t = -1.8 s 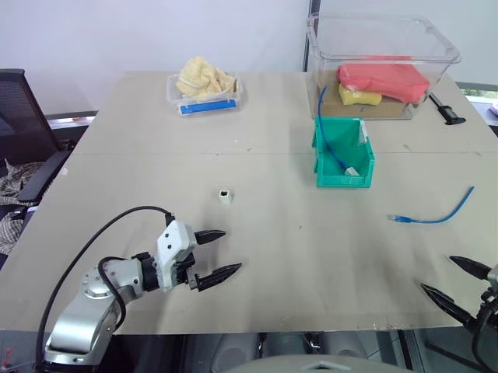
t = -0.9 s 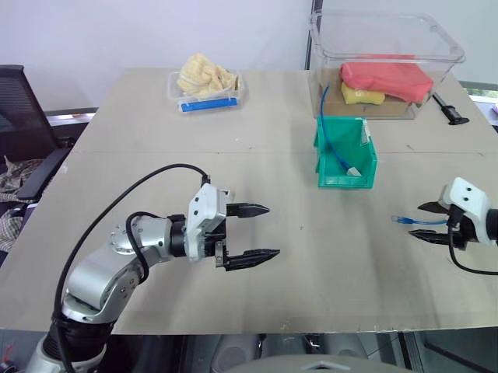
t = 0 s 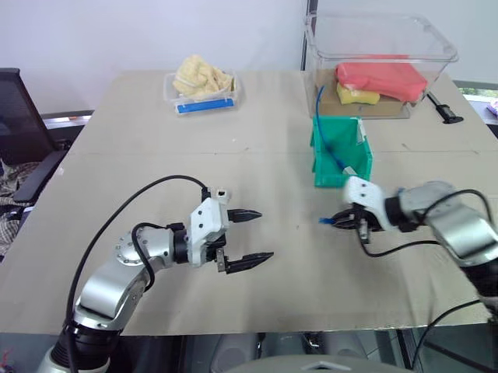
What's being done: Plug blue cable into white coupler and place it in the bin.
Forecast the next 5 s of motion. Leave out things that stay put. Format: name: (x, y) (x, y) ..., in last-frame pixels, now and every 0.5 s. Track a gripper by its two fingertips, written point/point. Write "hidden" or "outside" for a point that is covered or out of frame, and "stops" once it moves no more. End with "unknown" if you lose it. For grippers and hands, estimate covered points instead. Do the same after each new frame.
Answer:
blue ethernet cable: (368, 217) (348, 215) (343, 215) (343, 215) (345, 225) (357, 190) (364, 172) (361, 168) stops
left gripper: (262, 214)/(274, 253) (265, 214)/(275, 252) (284, 204)/(293, 239) (298, 208)/(303, 233) (300, 228)/(302, 233) (306, 199)/(306, 206) (310, 184)/(311, 193) stops
right gripper: (331, 218)/(330, 225) (318, 211)/(315, 241) (371, 232)/(356, 266) (391, 240)/(367, 270) (382, 242)/(354, 263) (337, 206)/(326, 217) (307, 180)/(307, 186) (312, 180)/(312, 185) (313, 178)/(314, 184) stops

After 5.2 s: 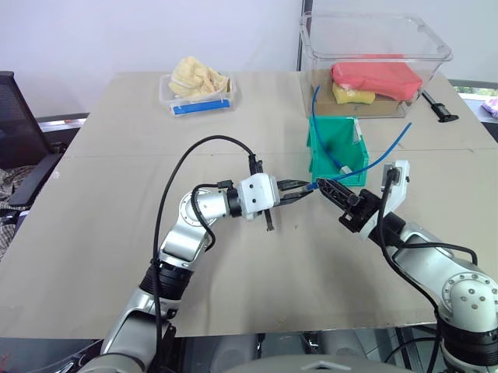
blue ethernet cable: (366, 167) (371, 166) (379, 168) (386, 170) (377, 146) (324, 138) (297, 145) (293, 146) (282, 154) (269, 164) (265, 157)
white coupler: hidden hidden hidden (220, 197) (280, 206) (299, 213) (300, 213) (300, 213) (299, 213) (298, 214) (299, 206)
left gripper: (310, 183)/(313, 191) (237, 163)/(251, 185) (231, 178)/(240, 195) (226, 194)/(230, 204) (283, 202)/(289, 214) (300, 210)/(305, 222) (301, 210)/(306, 222) (301, 210)/(306, 222) (301, 210)/(305, 222) (299, 211)/(304, 223) (301, 204)/(305, 215)
right gripper: (317, 179)/(318, 185) (322, 179)/(324, 186) (327, 182)/(329, 188) (331, 185)/(334, 191) (331, 192)/(328, 198) (312, 194)/(310, 200) (299, 197)/(298, 204) (300, 196)/(300, 203) (298, 198)/(298, 205) (294, 203)/(293, 210) (309, 202)/(302, 214)

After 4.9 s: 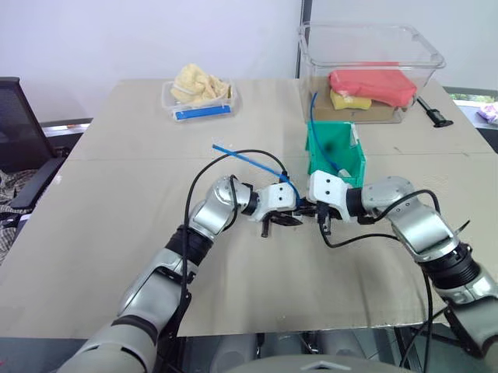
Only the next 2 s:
blue ethernet cable: (266, 168) (262, 128) (285, 103) (290, 117) (302, 127)
white coupler: (297, 215) (304, 181) (335, 147) (341, 144) (347, 149)
left gripper: (299, 212)/(303, 224) (308, 181)/(313, 189) (342, 149)/(348, 154) (337, 134)/(343, 139) (268, 179)/(281, 197)
right gripper: (293, 204)/(293, 211) (351, 196)/(326, 222) (401, 205)/(359, 228) (410, 205)/(365, 225) (429, 213)/(392, 237)

